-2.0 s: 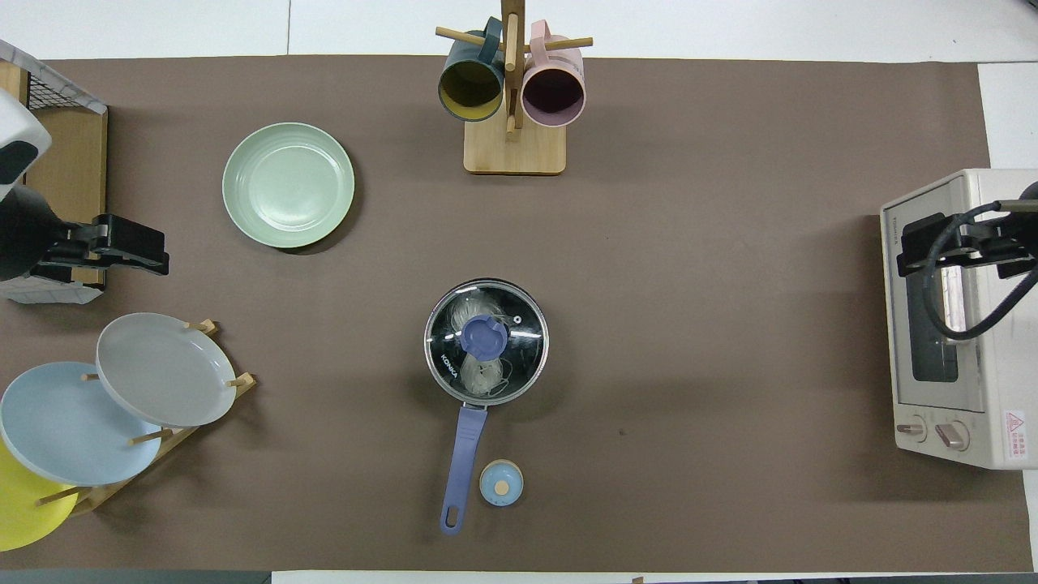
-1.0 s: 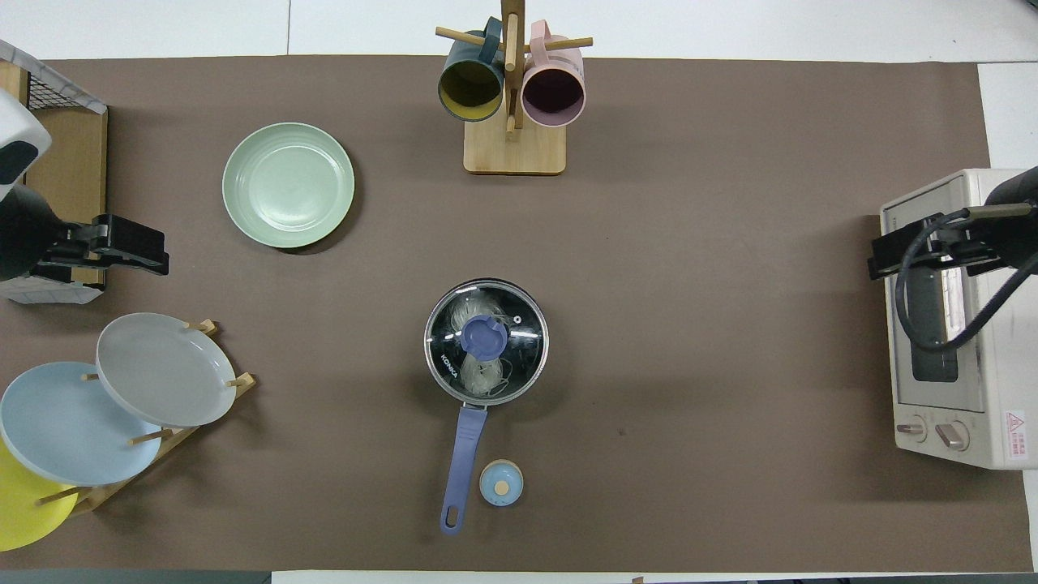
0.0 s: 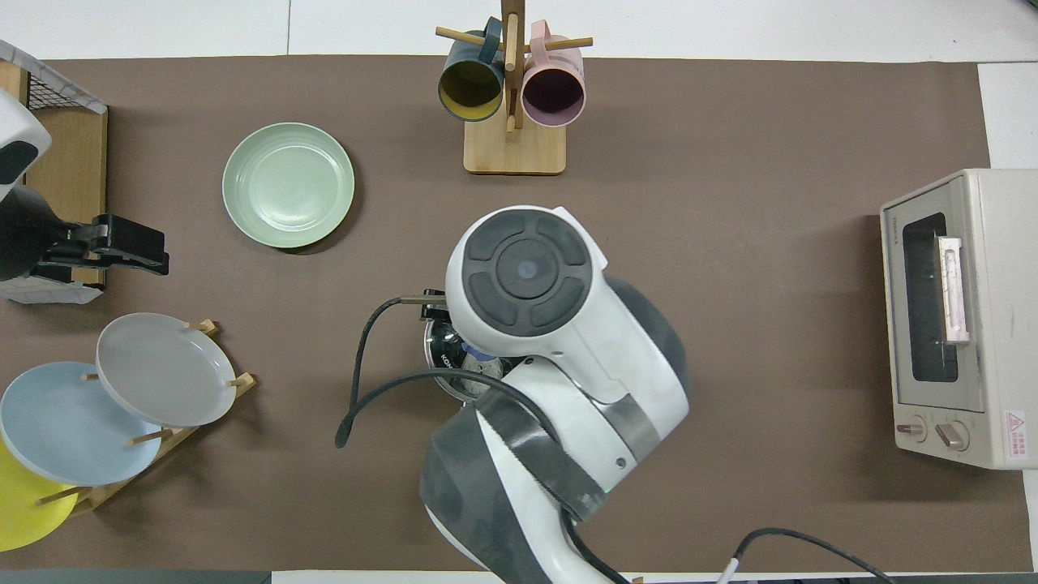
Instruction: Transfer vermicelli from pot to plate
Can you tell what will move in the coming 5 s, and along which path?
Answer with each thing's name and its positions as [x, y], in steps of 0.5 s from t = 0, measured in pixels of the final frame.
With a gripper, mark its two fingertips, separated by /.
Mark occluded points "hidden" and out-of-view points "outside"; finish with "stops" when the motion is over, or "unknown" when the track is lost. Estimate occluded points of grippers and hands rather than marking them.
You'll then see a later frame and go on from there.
glass lid with blue knob: [485, 339] [485, 339] hidden hidden hidden [582, 284] [692, 259] [745, 283] [755, 294] stops
robot's left gripper: [156, 261]/[64, 270] [156, 261]/[64, 270] [156, 261]/[64, 270] [156, 261]/[64, 270] [156, 261]/[64, 270] [156, 261]/[64, 270] [156, 261]/[64, 270] [156, 261]/[64, 270] [188, 262]/[97, 267] [414, 292]/[340, 288] [504, 334]/[442, 331]
robot's right gripper: [535, 319]/[458, 312] [517, 329]/[448, 328] [512, 338]/[446, 338] [504, 340]/[455, 340] [507, 324]/[460, 324] [613, 256]/[565, 262] [737, 241]/[693, 251] [774, 273]/[735, 283] [786, 280]/[734, 293] [851, 260]/[783, 275] [943, 274]/[856, 289]

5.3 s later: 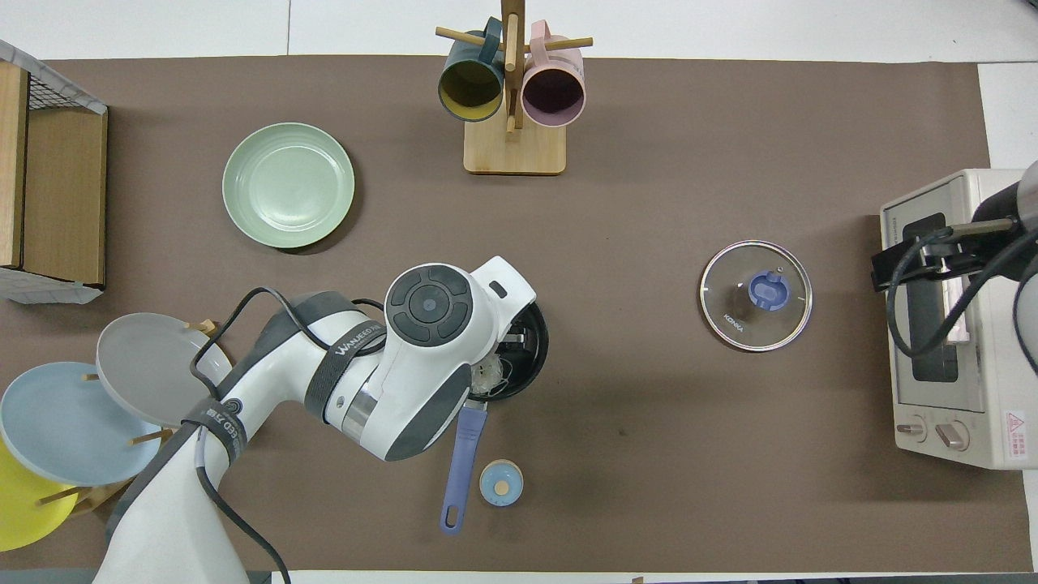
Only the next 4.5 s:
white vermicelli bundle: [480, 342] [480, 342] [484, 341] [473, 330] [372, 265] [319, 225] [287, 198] stops
robot's left gripper: [508, 341]/[448, 340] [514, 342]/[457, 341] [493, 337]/[478, 337] [466, 313]/[451, 313] [297, 220]/[282, 222] [261, 185]/[249, 185] [281, 189]/[270, 188] [291, 179]/[243, 176] [222, 180]/[149, 178] [158, 238]/[71, 235]
robot's right gripper: [959, 273]/[873, 282] [963, 274]/[878, 280] [971, 273]/[886, 277] [974, 270]/[886, 277] stops

